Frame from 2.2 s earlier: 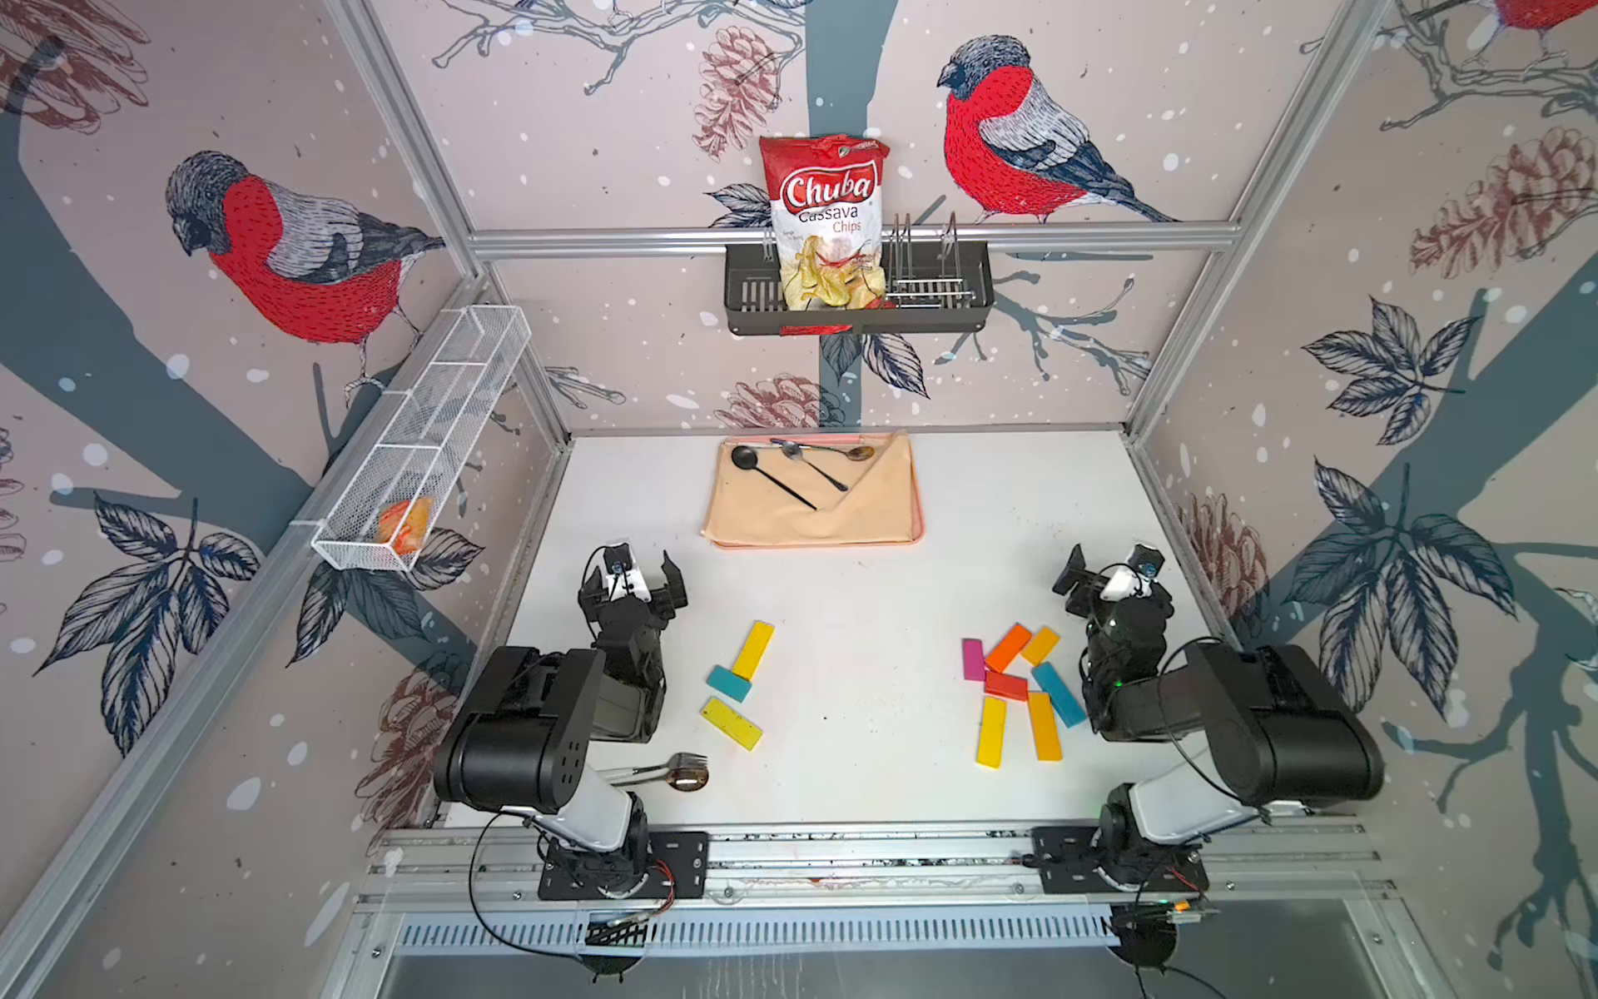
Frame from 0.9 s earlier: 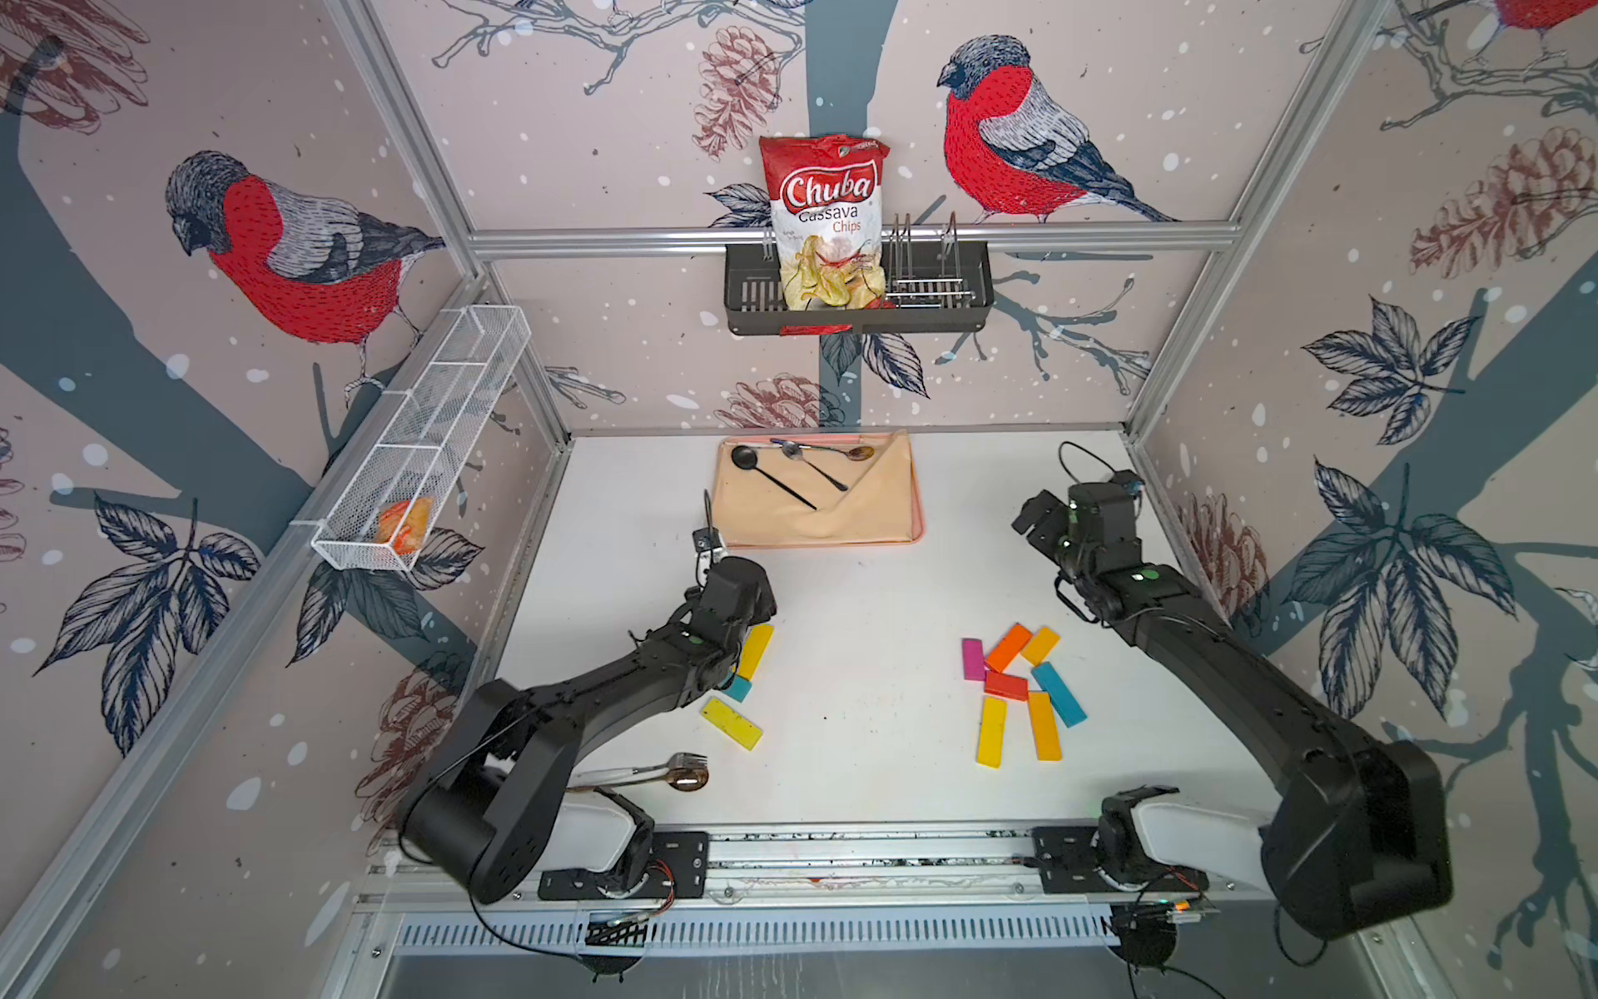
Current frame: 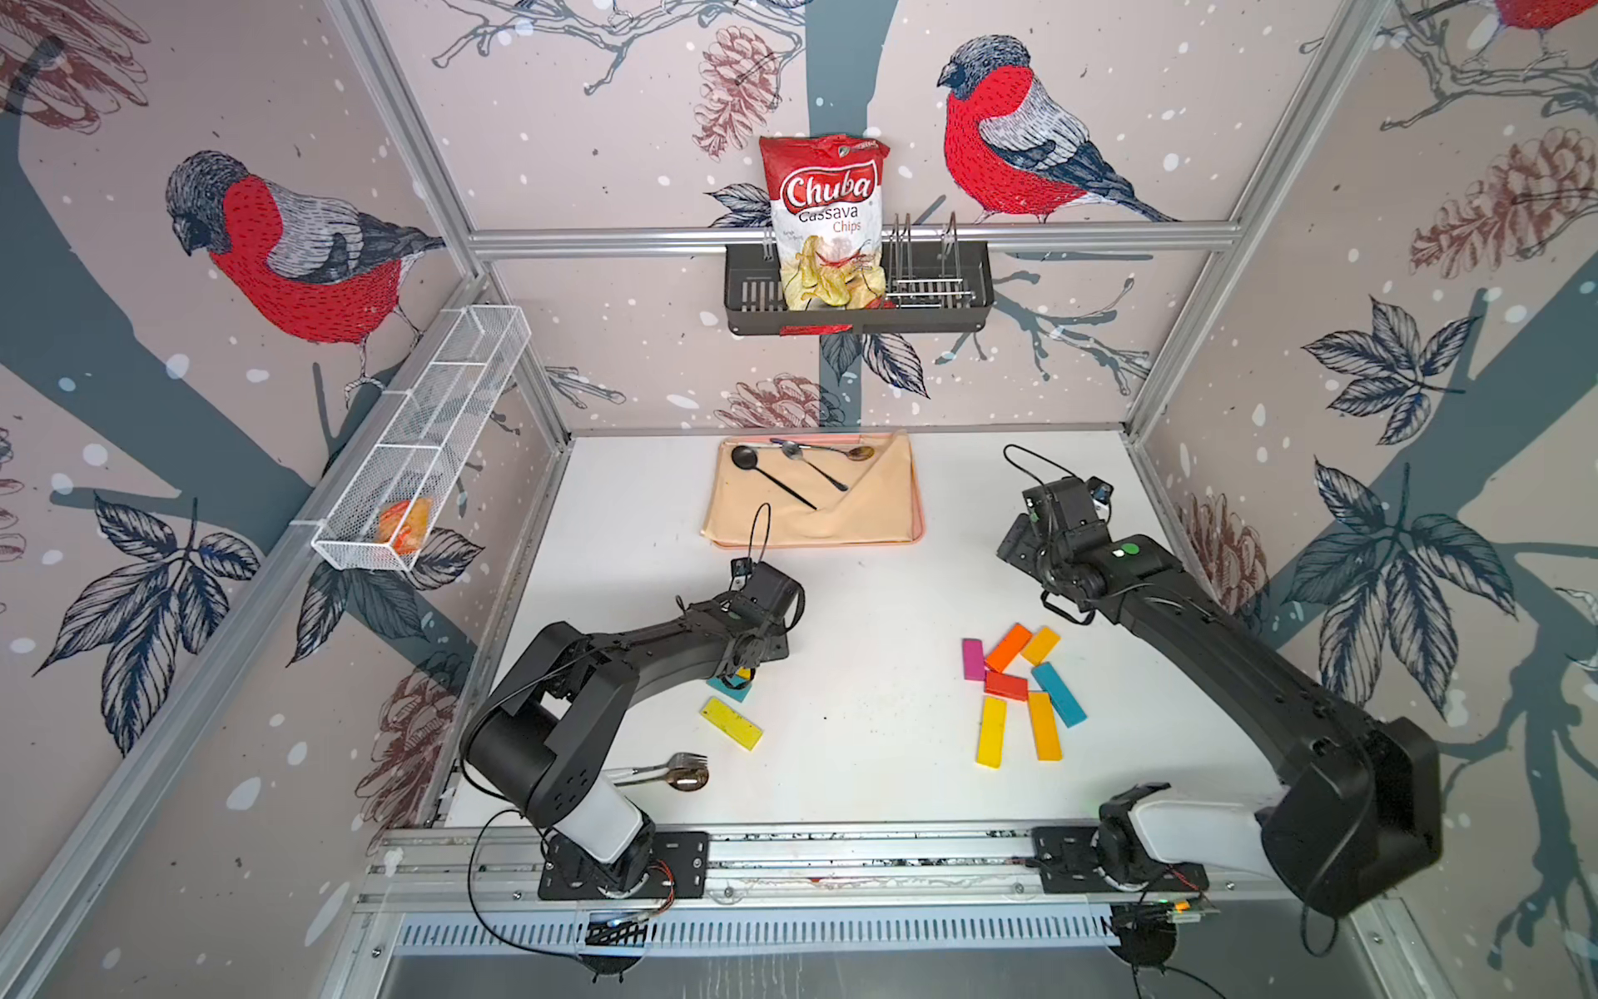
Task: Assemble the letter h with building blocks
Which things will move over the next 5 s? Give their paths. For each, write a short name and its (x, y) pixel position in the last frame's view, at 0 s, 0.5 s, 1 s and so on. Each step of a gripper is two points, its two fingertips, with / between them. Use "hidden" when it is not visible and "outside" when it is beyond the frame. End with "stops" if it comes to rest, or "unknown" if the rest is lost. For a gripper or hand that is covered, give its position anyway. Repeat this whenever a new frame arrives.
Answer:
long yellow block: (752, 649) (904, 582) hidden hidden (1096, 520) (1019, 546) (891, 584) (817, 606) (809, 608) stops
robot's left gripper: (745, 641)/(773, 637) (790, 598)/(790, 598) (775, 563)/(813, 558) (761, 561)/(805, 554) (742, 572)/(781, 561) (764, 572)/(797, 561) (745, 579)/(774, 562) (693, 605)/(725, 584) (682, 625)/(714, 604) (681, 634)/(712, 613) (680, 642)/(710, 623)
robot's right gripper: (1014, 539)/(1063, 568) (1041, 546)/(1081, 573) (1039, 540)/(1091, 576) (1109, 489)/(1150, 522) (1096, 507)/(1116, 518) (1020, 548)/(1036, 554) (864, 587)/(881, 588) (805, 603)/(821, 604) (795, 613)/(812, 613) stops

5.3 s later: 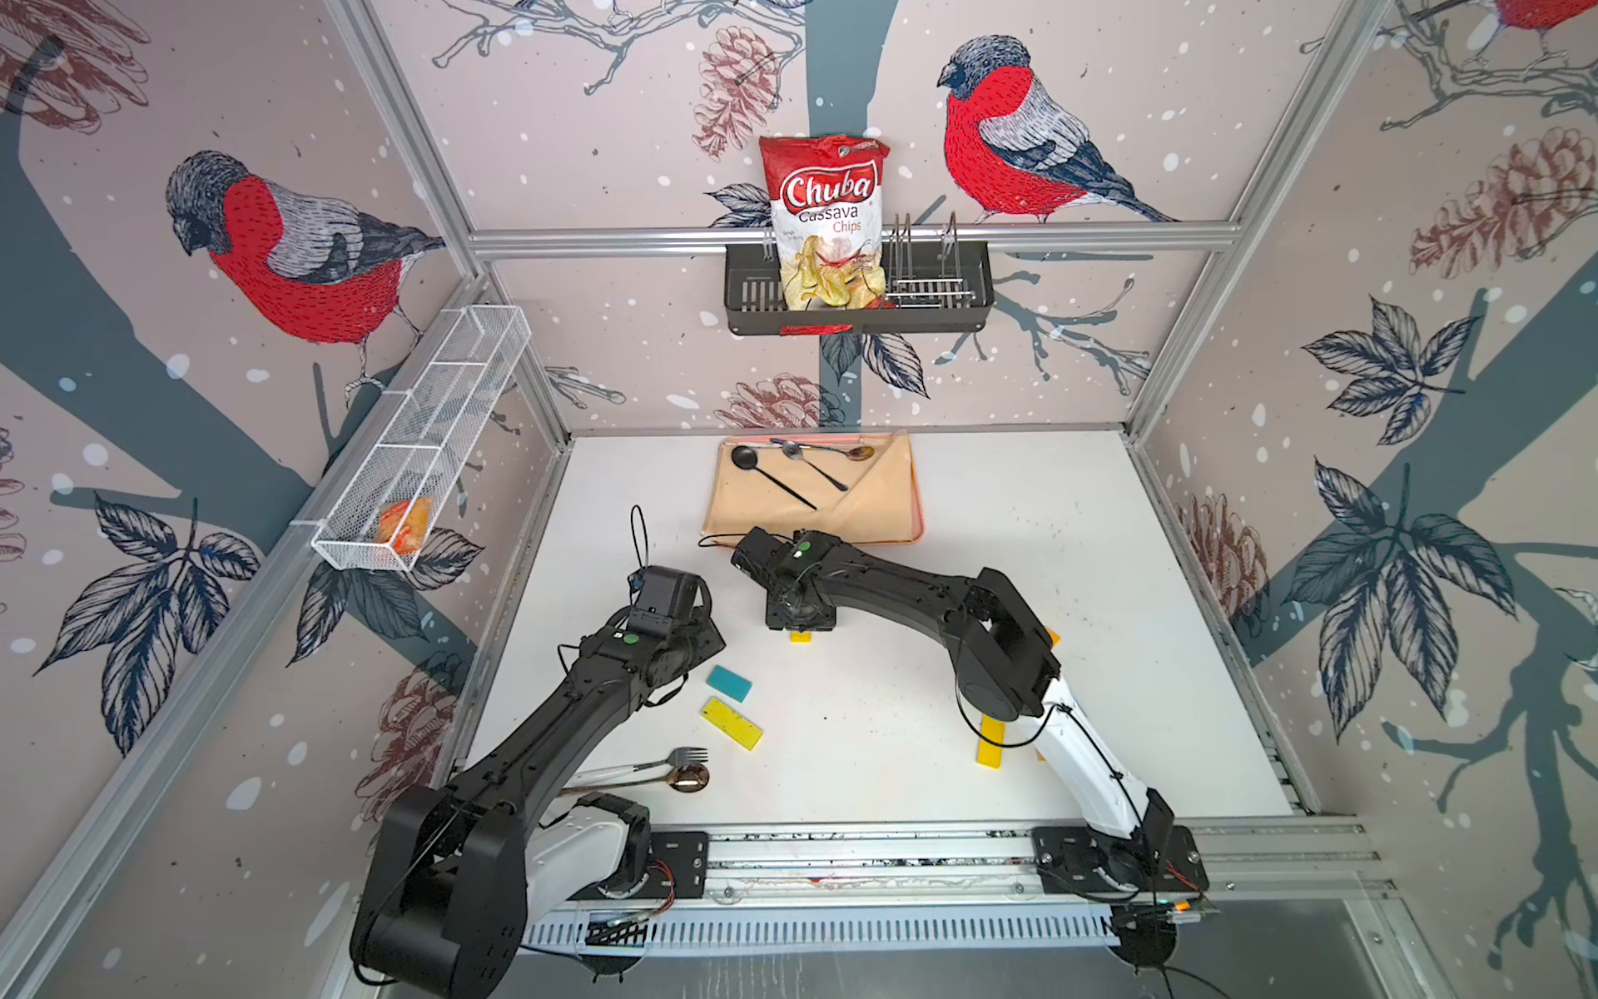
short teal block: (729, 682) (729, 682) (729, 682) (737, 687) (744, 692) hidden hidden hidden (804, 669) (804, 669) hidden
robot's left gripper: (682, 650)/(713, 631) (695, 669)/(740, 644) (708, 680)/(757, 662) (708, 670)/(763, 658) (726, 676)/(779, 678) (740, 689)/(787, 693) (762, 685)/(796, 689) (785, 661)/(832, 663) (685, 599)/(737, 581) (670, 621)/(718, 601) (675, 624)/(721, 606)
robot's right gripper: (783, 619)/(814, 619) (772, 586)/(822, 589) (841, 582)/(894, 589) (865, 582)/(918, 592) (883, 577)/(936, 590) (892, 574)/(945, 589) (907, 576)/(958, 592) (907, 587)/(962, 604) (812, 638)/(874, 647) (774, 665)/(831, 665) (785, 666)/(822, 666)

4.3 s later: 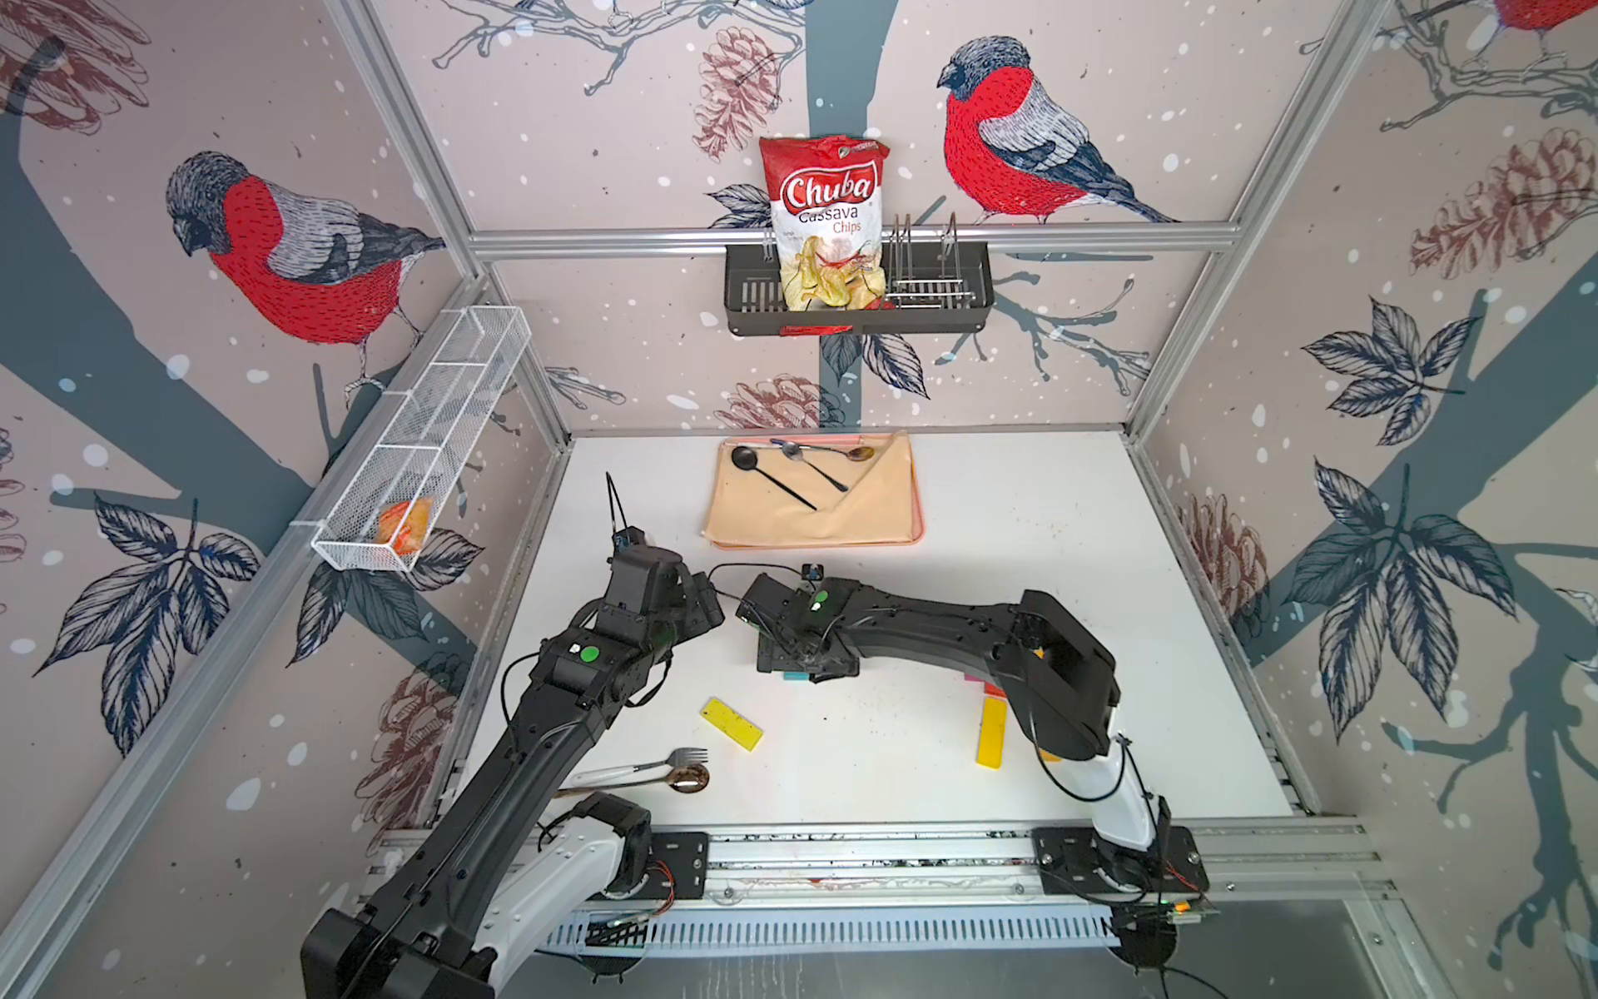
robot's right gripper: (772, 654)/(832, 657) (781, 666)/(823, 666) (789, 660)/(825, 660) (788, 653)/(824, 654) (791, 647)/(827, 649) (781, 646)/(830, 648) (783, 646)/(831, 647) (787, 648)/(830, 649) (787, 647)/(827, 649) (778, 642)/(833, 644) (900, 614)/(956, 626)

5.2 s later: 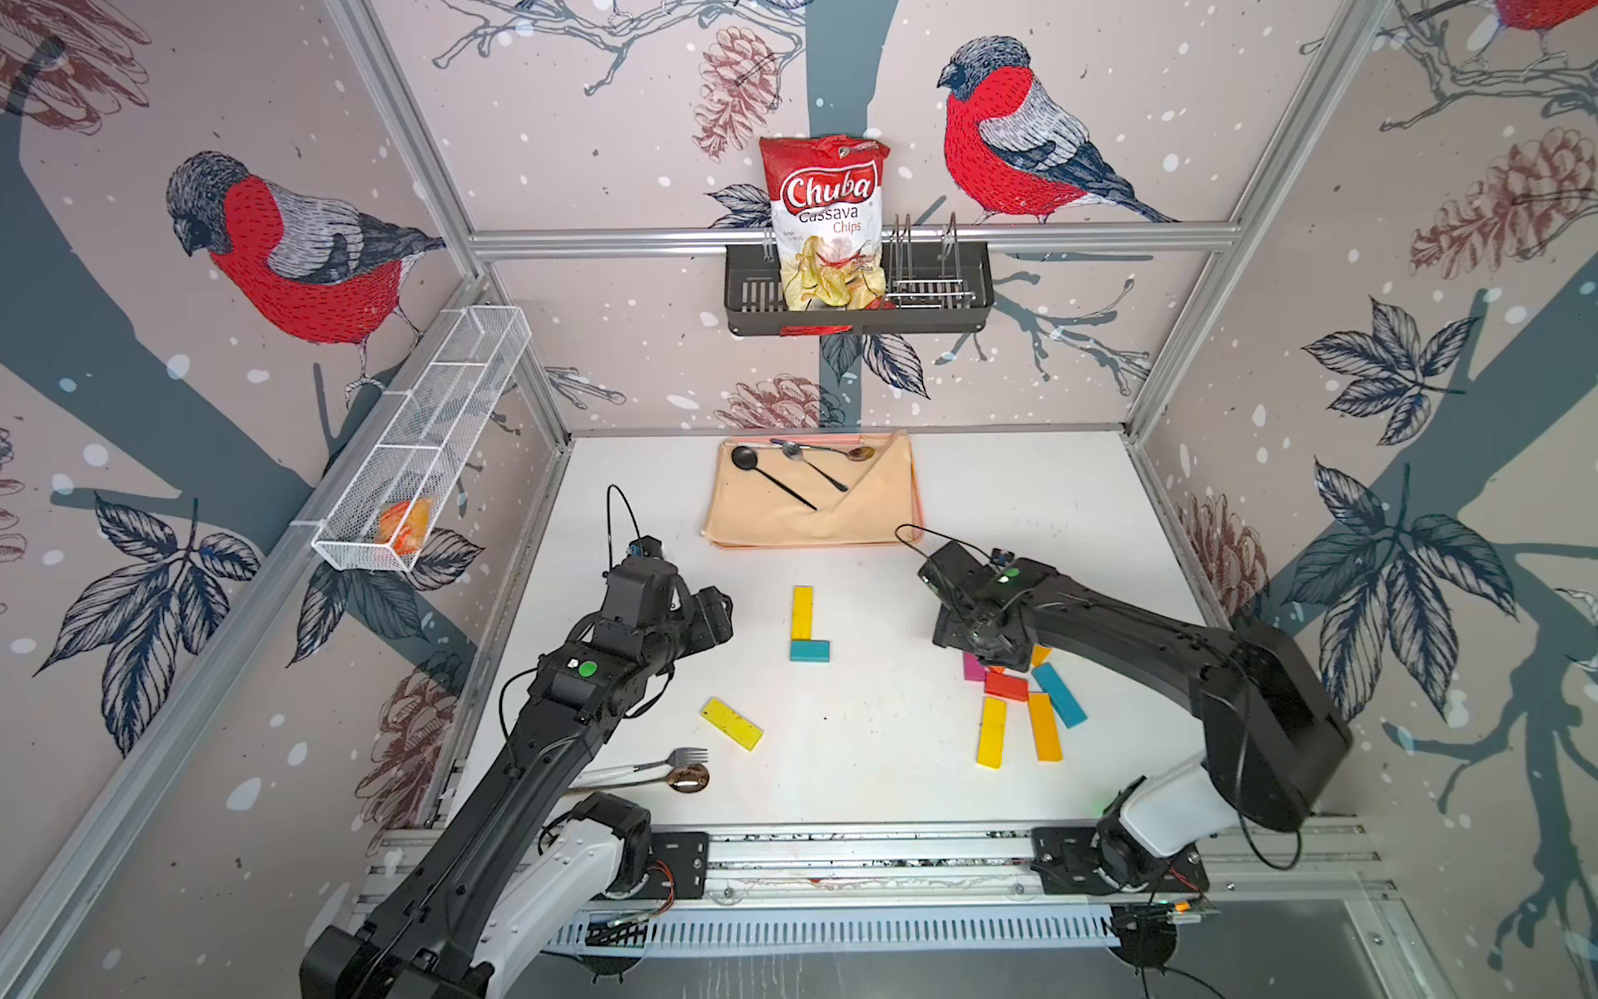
short light orange block: (1041, 644) (1041, 644) (1036, 647) (1042, 639) (1002, 634) (861, 679) hidden hidden hidden hidden (859, 657)
robot's right gripper: (951, 633)/(1005, 650) (1051, 636)/(1091, 667) (1024, 628)/(1048, 645) (1041, 638)/(1056, 648) (996, 601)/(1014, 607) (838, 665)/(879, 665) (872, 693)/(919, 696) (857, 663)/(914, 669) (857, 668)/(891, 668) (839, 655)/(874, 657) (846, 645)/(899, 655)

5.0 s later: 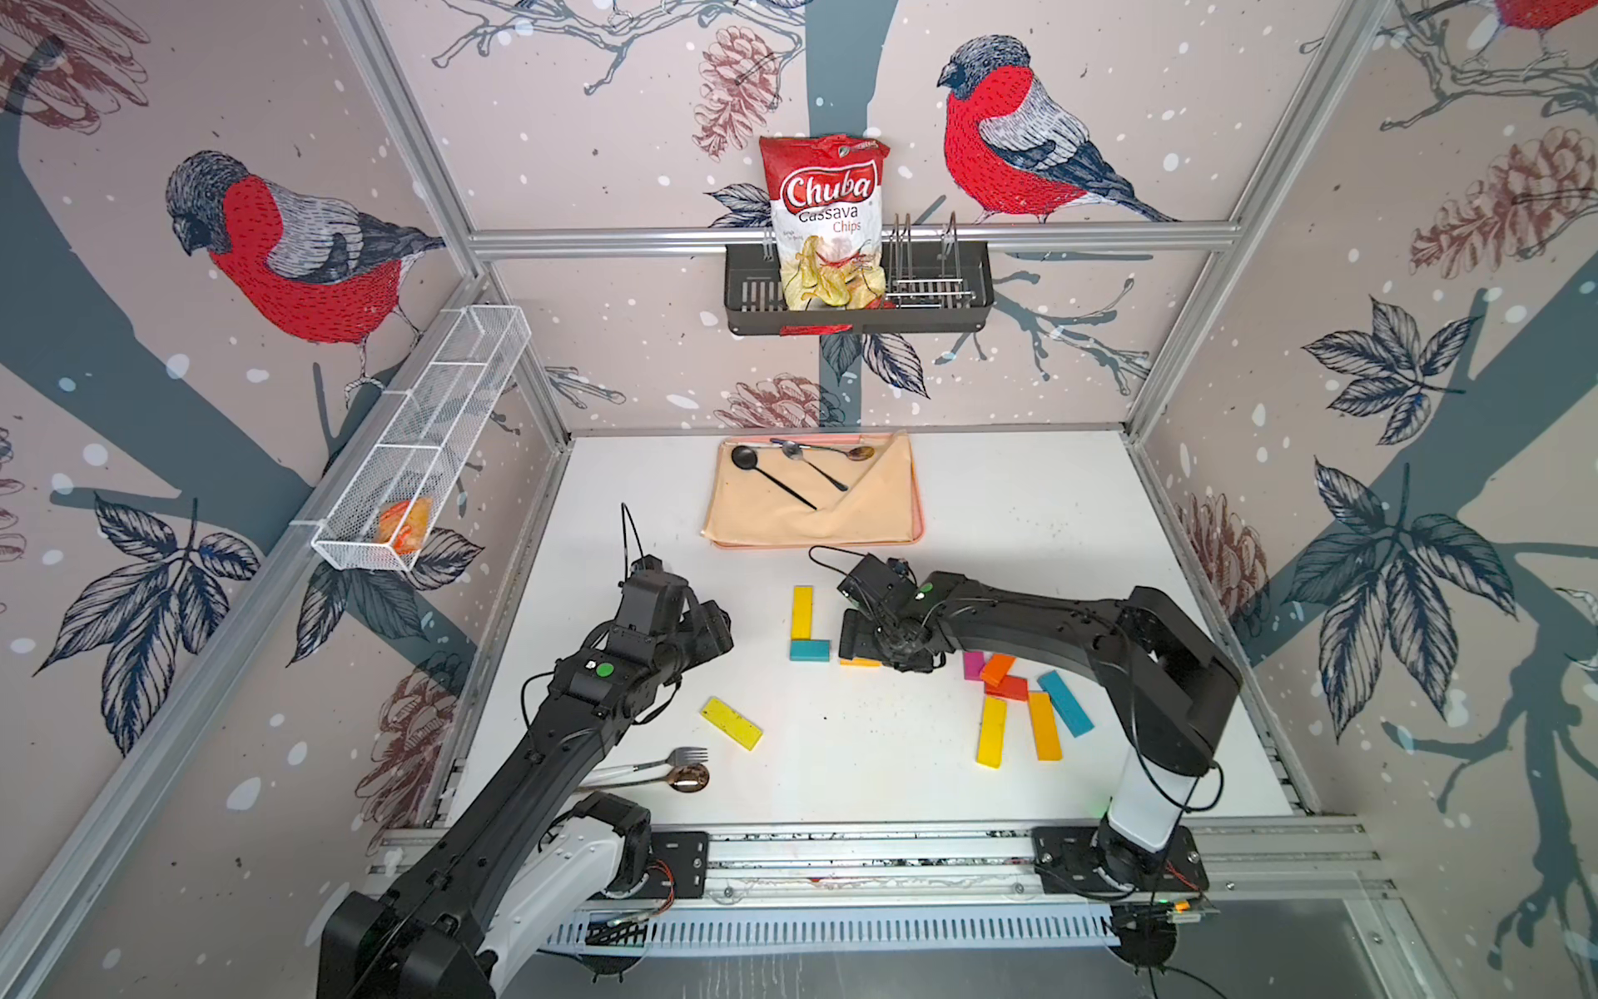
long lime yellow block: (732, 722) (732, 722) (732, 722) (732, 722) (732, 722) (732, 722) (732, 722) (734, 722) (754, 726) (789, 718) (792, 710)
robot's left gripper: (685, 637)/(726, 619) (685, 637)/(725, 619) (689, 637)/(729, 620) (689, 638)/(729, 621) (689, 638)/(729, 621) (703, 653)/(746, 638) (717, 722)/(756, 705) (721, 728)/(756, 711) (747, 725)/(764, 723) (788, 720)/(804, 722) (792, 711)/(807, 712)
robot's right gripper: (846, 645)/(899, 655) (830, 651)/(879, 662) (822, 647)/(870, 657) (820, 646)/(868, 656) (817, 643)/(865, 653) (831, 629)/(882, 639) (854, 627)/(907, 637) (870, 630)/(922, 641) (885, 629)/(937, 642) (901, 623)/(953, 639) (911, 618)/(963, 636)

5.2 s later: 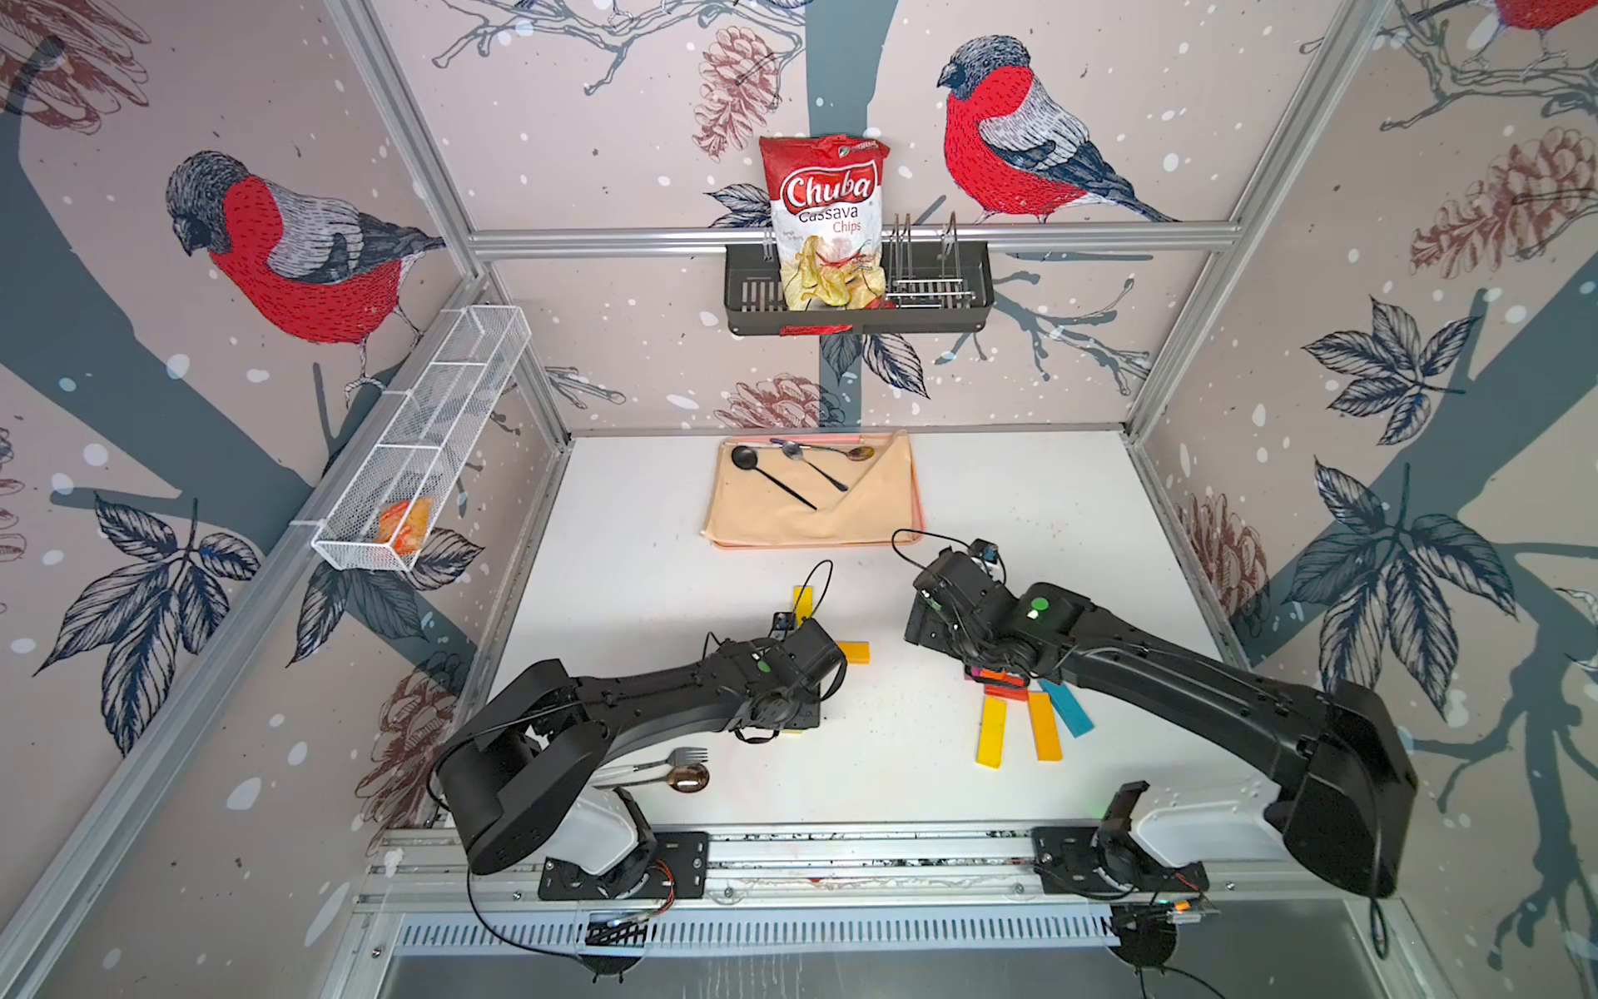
long yellow block: (991, 729) (991, 729) (991, 729) (991, 729) (991, 729) (991, 729) (991, 729) (991, 729) (991, 729) (969, 728) (881, 722)
robot's left gripper: (786, 706)/(801, 707) (776, 697)/(813, 698) (784, 697)/(810, 698) (788, 694)/(807, 694) (790, 688)/(807, 689) (788, 686)/(808, 686) (783, 681)/(823, 683) (716, 599)/(766, 589) (685, 612)/(733, 597) (692, 621)/(735, 607) (694, 637)/(735, 623)
robot's right gripper: (912, 619)/(964, 636) (908, 612)/(960, 630) (909, 614)/(962, 632) (911, 616)/(963, 633) (913, 615)/(965, 633) (915, 618)/(968, 635) (915, 617)/(968, 635) (938, 680)/(993, 698) (953, 698)/(1005, 720) (954, 722)/(977, 728) (860, 705)/(878, 707)

